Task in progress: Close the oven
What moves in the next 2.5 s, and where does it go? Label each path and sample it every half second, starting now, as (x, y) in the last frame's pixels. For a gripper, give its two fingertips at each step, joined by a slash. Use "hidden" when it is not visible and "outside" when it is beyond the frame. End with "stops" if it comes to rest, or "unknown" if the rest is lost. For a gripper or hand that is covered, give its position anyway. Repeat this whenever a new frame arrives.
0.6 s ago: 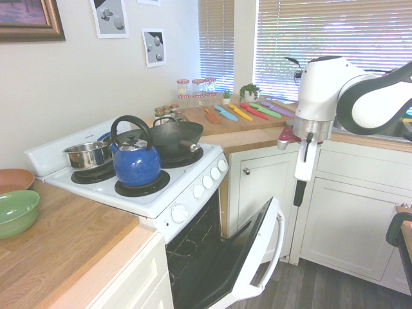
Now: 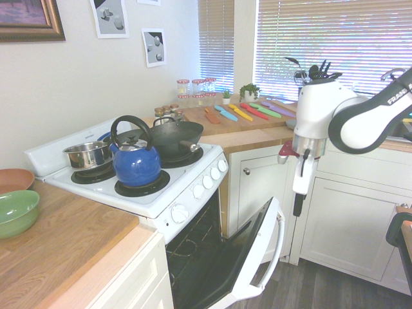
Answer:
white oven door: (236, 261) (236, 261) (236, 261) (235, 262) (230, 266) (224, 270)
robot gripper: (296, 216)/(297, 214) (289, 230)/(290, 227) (281, 243)/(283, 240) (273, 254)/(275, 251) (263, 255)/(265, 252) (253, 256)/(254, 253)

